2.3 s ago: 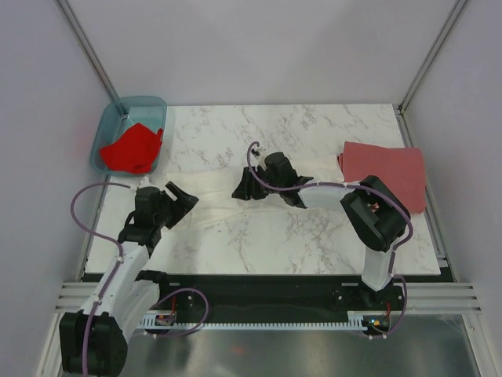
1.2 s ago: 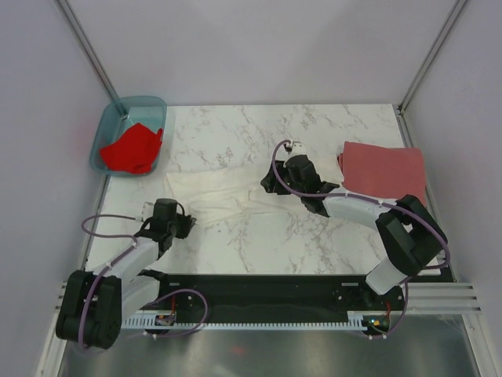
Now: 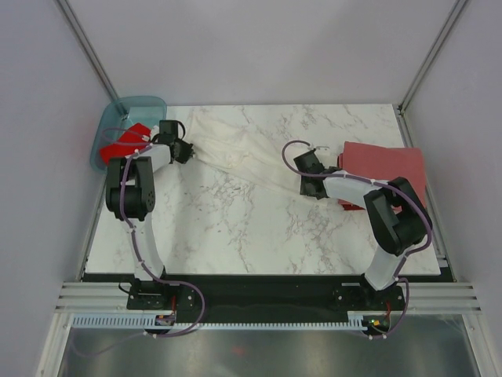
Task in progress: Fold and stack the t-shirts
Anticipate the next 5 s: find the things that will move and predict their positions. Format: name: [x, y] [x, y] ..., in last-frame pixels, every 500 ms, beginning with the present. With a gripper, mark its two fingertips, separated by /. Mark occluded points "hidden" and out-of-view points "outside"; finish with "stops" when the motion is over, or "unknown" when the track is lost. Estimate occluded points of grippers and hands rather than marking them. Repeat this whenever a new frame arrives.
white t-shirt: [253, 159] [247, 168] [241, 180] [239, 181] [240, 180] [242, 181] [242, 181] [242, 180] [244, 179] stops
robot's left gripper: [192, 153]/[192, 153] [195, 145]/[195, 145] [206, 135]/[206, 135] [214, 125]/[214, 125] [215, 124]/[215, 124] [212, 133]/[220, 125] [218, 138]/[227, 131] [256, 151]/[263, 147] [264, 148]/[270, 143] [253, 157]/[267, 147] [217, 195]/[234, 187]
robot's right gripper: [309, 191]/[322, 192] [286, 207]/[288, 207] [229, 264]/[241, 256] [271, 226]/[284, 223] [278, 239]/[278, 239] [280, 248]/[288, 246] [268, 234]/[278, 231] [275, 245]/[279, 243] [274, 248]/[274, 248] [280, 254]/[286, 252] [277, 225]/[286, 223]

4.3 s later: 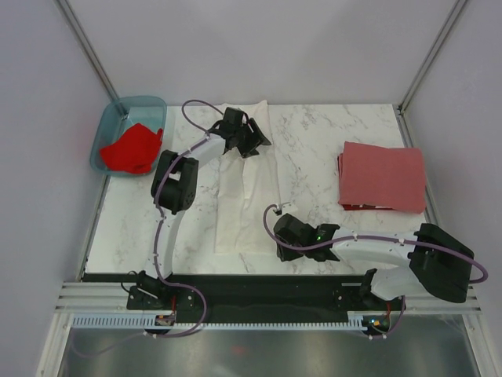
robot's left gripper: [259, 153]/[270, 144] [233, 169]/[251, 159] [204, 225]/[221, 218] [209, 238]/[222, 234] [216, 241]/[225, 238] [221, 242]/[221, 242] [223, 245]/[223, 245] [222, 248]/[222, 248] [222, 247]/[223, 247] [219, 250]/[226, 248] [221, 252]/[226, 251]
robot's right gripper: [278, 254]/[283, 252] [277, 242]/[285, 240] [271, 197]/[281, 197] [263, 152]/[276, 153] [265, 141]/[276, 142] [271, 137]/[271, 137] [271, 134]/[279, 137] [277, 152]/[289, 156] [286, 234]/[303, 232] [279, 244]/[291, 242] [279, 252]/[282, 252]

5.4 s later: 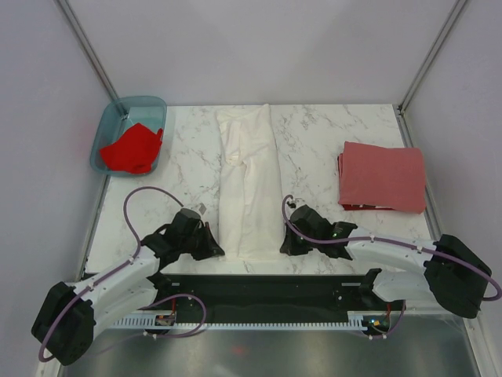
white t-shirt: [251, 183] [253, 185] [251, 165] [253, 163] [251, 160] [251, 159] [251, 159] [251, 159] [251, 159] [250, 160] [249, 167]
robot's left gripper: [223, 252]/[223, 252] [227, 244]/[227, 244] [236, 211]/[236, 211] [230, 185]/[230, 185] [226, 165]/[226, 165] [220, 160]/[235, 146] [219, 201]/[234, 190] [221, 209]/[233, 201] [221, 209]/[230, 203] [229, 204]/[229, 204] [226, 201]/[226, 201]
robot's right gripper: [281, 251]/[281, 251] [284, 240]/[284, 240] [283, 198]/[283, 198] [284, 168]/[284, 168] [274, 153]/[274, 153] [273, 148]/[292, 151] [282, 188]/[295, 190] [282, 197]/[287, 198] [283, 197]/[284, 197] [283, 197]/[283, 197] [278, 195]/[278, 195]

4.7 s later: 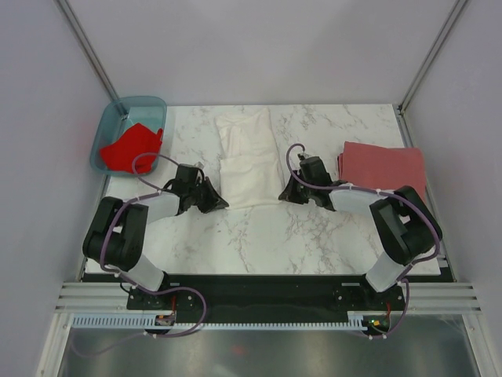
white t-shirt: [249, 160] [249, 171] [249, 193] [251, 195] [252, 192] [252, 184] [249, 177] [248, 183] [246, 190] stops
robot's left gripper: [227, 204]/[227, 204] [225, 204]/[225, 204] [225, 228]/[225, 228] [227, 229]/[227, 229] [228, 209]/[228, 209] [216, 179]/[216, 179] [206, 170]/[216, 155] [211, 193]/[220, 180] [213, 184]/[224, 170] [217, 179]/[227, 168] [219, 180]/[226, 172]
robot's right gripper: [280, 198]/[280, 198] [282, 199]/[282, 199] [292, 214]/[292, 214] [293, 204]/[293, 204] [286, 177]/[286, 177] [266, 146]/[266, 146] [262, 144]/[279, 148] [265, 180]/[277, 181] [268, 182]/[289, 185] [265, 173]/[279, 175] [266, 171]/[272, 172]

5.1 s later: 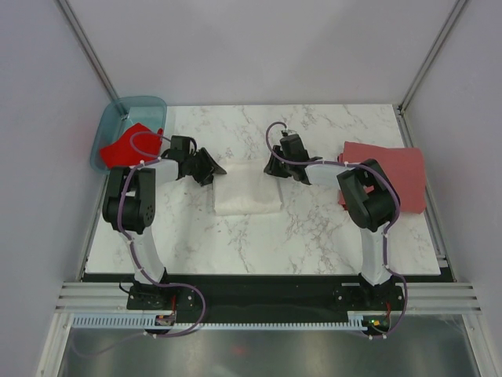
white t-shirt: [247, 189] [246, 190] [254, 195] [293, 191] [347, 184] [384, 181] [387, 182] [385, 183] [380, 178] stops
robot's left gripper: [219, 180]/[226, 173] [223, 179]/[223, 179] [229, 184]/[229, 184] [261, 187]/[261, 187] [338, 177]/[338, 177] [362, 170]/[362, 170] [363, 171]/[363, 171] [365, 160]/[365, 160] [337, 154]/[355, 151] [334, 149]/[352, 147] [328, 158]/[347, 156]
robot's right gripper: [265, 171]/[271, 172] [266, 172]/[267, 172] [271, 174]/[272, 174] [307, 163]/[308, 163] [387, 159]/[388, 160] [415, 154]/[416, 155] [422, 165]/[423, 166] [418, 165]/[419, 166] [415, 141]/[423, 163] [413, 133]/[417, 139] [407, 168]/[408, 171]

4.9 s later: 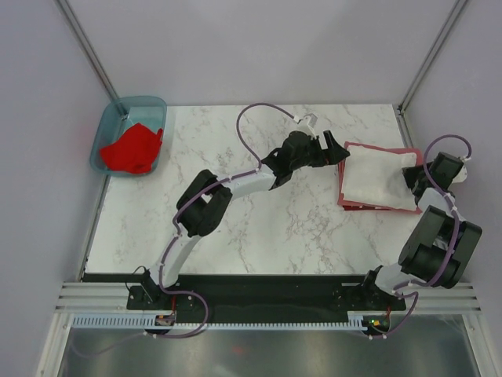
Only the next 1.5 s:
robot's left gripper: [330, 156]/[349, 154] [296, 141]/[317, 138] [231, 181]/[253, 177] [209, 201]/[231, 196]
robot's right gripper: [404, 169]/[405, 171] [398, 129]/[408, 140] [315, 152]/[339, 157] [277, 187]/[303, 185]

